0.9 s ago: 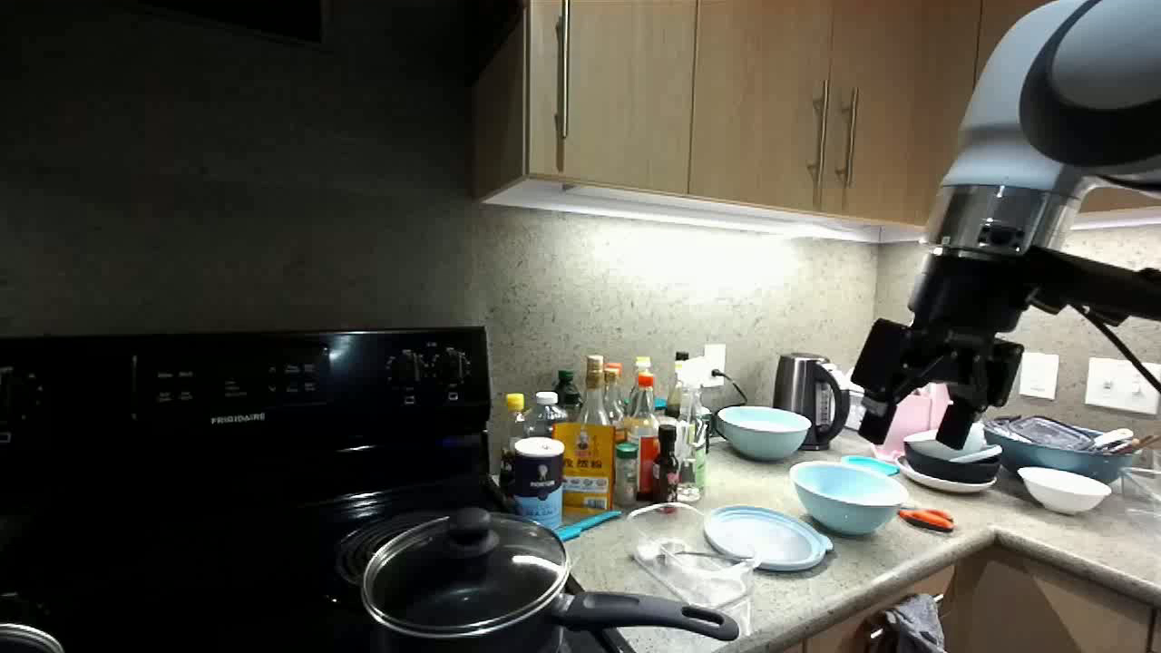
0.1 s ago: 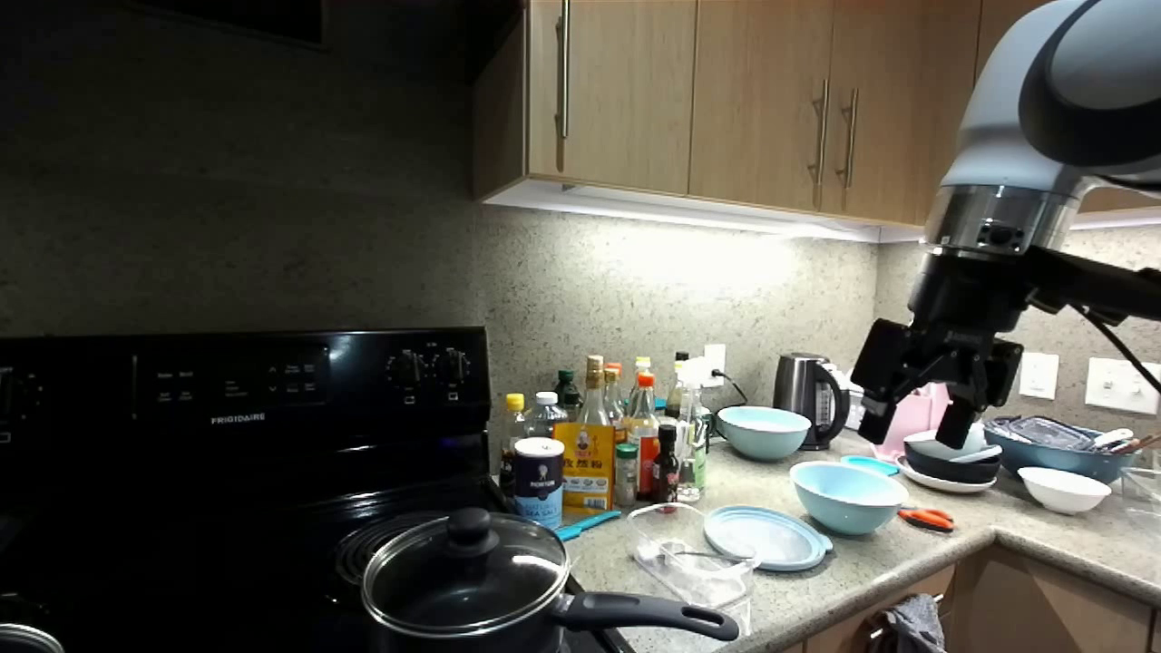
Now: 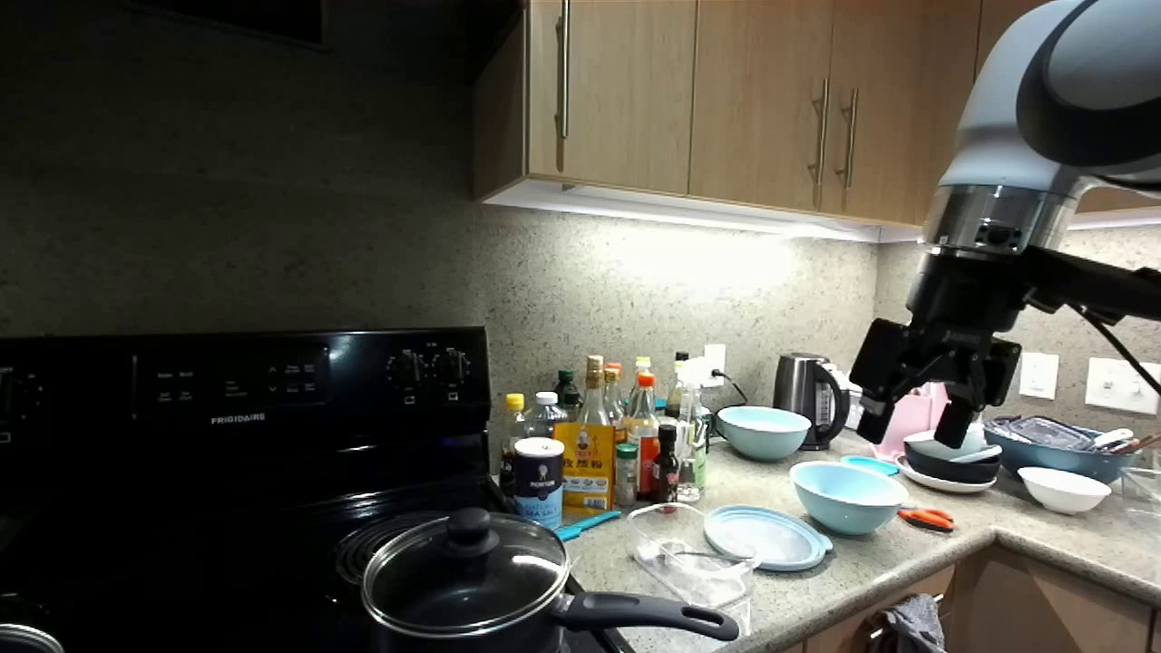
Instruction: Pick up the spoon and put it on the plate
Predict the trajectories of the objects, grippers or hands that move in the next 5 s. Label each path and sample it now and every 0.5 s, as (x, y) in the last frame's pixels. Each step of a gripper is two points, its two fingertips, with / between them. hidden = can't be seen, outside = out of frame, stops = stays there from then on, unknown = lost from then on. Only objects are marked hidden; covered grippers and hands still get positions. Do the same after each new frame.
gripper: (945, 445)/(872, 441) (860, 413)/(796, 417) (836, 402)/(772, 408) (832, 420)/(769, 425) (816, 440)/(759, 452) (807, 446)/(754, 460) (772, 478)/(729, 503) (764, 480)/(723, 508) (747, 507)/(714, 540) (727, 526)/(697, 561) (734, 539)/(704, 574)

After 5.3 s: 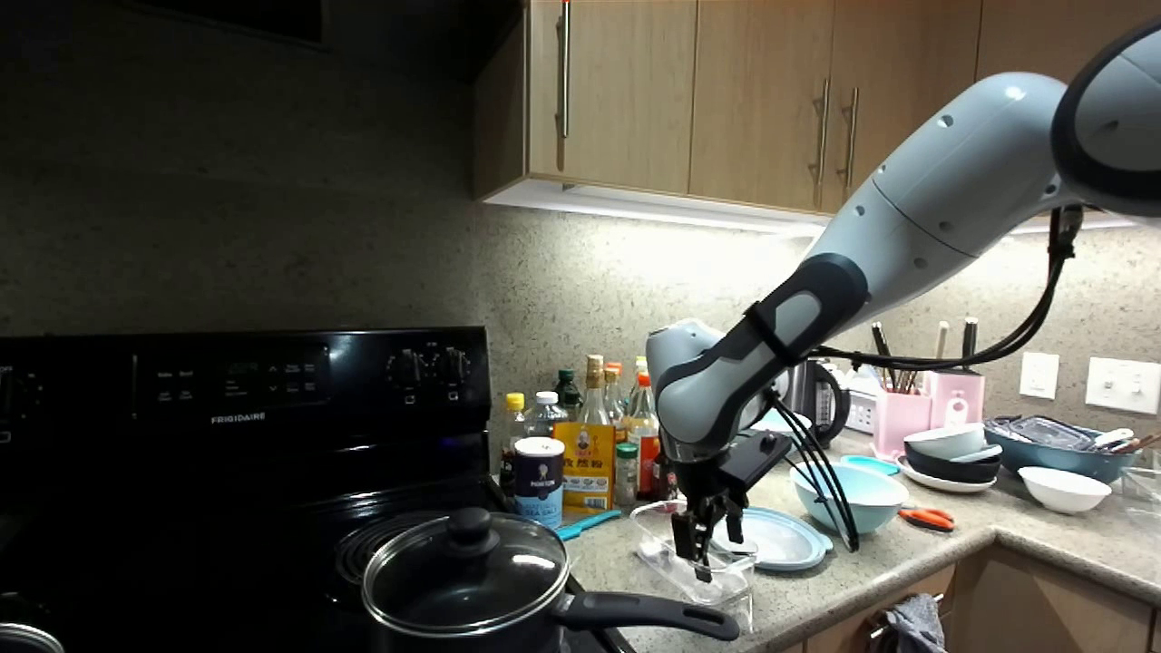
metal spoon: (695, 555) (689, 549) (688, 544) (680, 521) (739, 490) (770, 482) (789, 492) (793, 511) (776, 522) (773, 533) (776, 546)
gripper: (737, 545)/(706, 579) (725, 551)/(707, 571) (713, 560)/(709, 565) (704, 540)/(699, 545) (758, 502)/(753, 507) (794, 500)/(788, 504) (812, 506)/(806, 510) (826, 524)/(820, 528) (801, 527)/(796, 531) (789, 530)/(784, 534) (795, 521)/(773, 535)

